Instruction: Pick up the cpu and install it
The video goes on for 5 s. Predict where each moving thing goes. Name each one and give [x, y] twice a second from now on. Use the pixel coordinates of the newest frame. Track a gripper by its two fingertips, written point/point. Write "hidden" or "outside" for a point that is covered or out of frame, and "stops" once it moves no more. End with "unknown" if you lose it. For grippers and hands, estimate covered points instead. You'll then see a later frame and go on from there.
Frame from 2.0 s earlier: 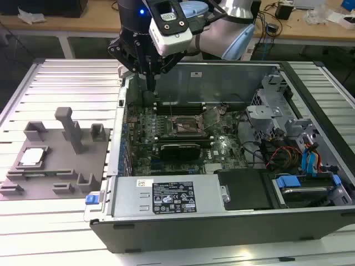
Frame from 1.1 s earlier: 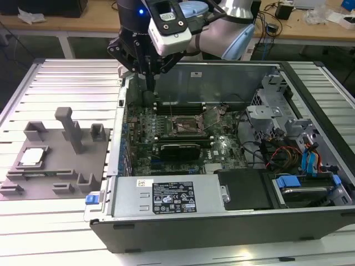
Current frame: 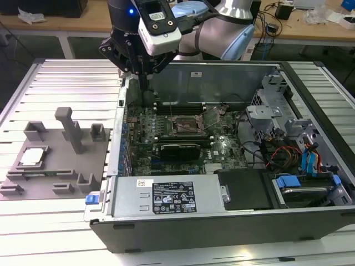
gripper: [145, 89]/[144, 89] [141, 89]/[141, 89] [139, 89]/[138, 89] [136, 89]/[136, 89] [134, 89]/[134, 89] [129, 89]/[129, 89] [122, 89]/[122, 89] [120, 89]/[119, 89] [118, 89]/[118, 89] [116, 89]/[116, 89] [112, 89]/[112, 89]

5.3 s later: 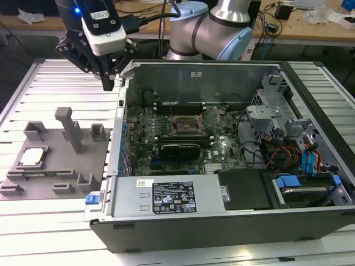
gripper: [110, 89]/[110, 89] [104, 90]/[103, 90] [96, 90]/[95, 90] [90, 91]/[90, 91] [83, 91]/[83, 91] [75, 92]/[75, 92] [69, 92]/[69, 92] [62, 93]/[62, 93] [52, 93]/[52, 93] [47, 94]/[47, 94] [39, 95]/[39, 95]

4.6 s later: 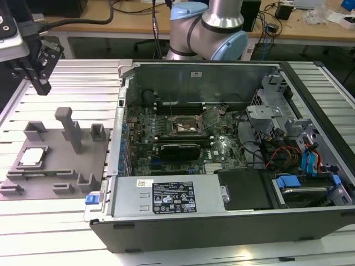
gripper: [45, 94]/[45, 94] [38, 96]/[38, 96] [32, 100]/[32, 100] [27, 104]/[27, 104] [23, 106]/[22, 106] [21, 107]/[21, 107] [19, 112]/[18, 112] [19, 111]/[18, 111] [19, 111]/[18, 111] [19, 112]/[19, 112] [21, 115]/[21, 115]

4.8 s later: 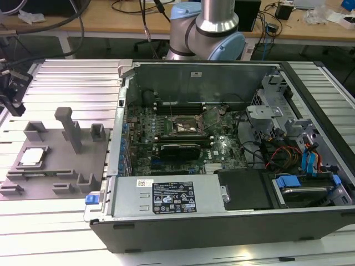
gripper: [21, 114]/[20, 114] [22, 116]/[21, 116] [22, 118]/[22, 118] [23, 120]/[23, 120] [23, 121]/[23, 121] [24, 123]/[24, 123] [24, 126]/[23, 126] [22, 129]/[22, 129] [21, 131]/[21, 131] [20, 132]/[20, 132] [19, 135]/[19, 135]

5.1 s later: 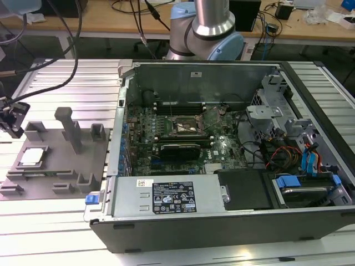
gripper: [19, 136]/[19, 136] [22, 144]/[22, 144] [24, 149]/[24, 149] [31, 155]/[31, 155] [32, 155]/[32, 155] [41, 155]/[21, 155] [44, 155]/[20, 155] [45, 156]/[21, 157] stops

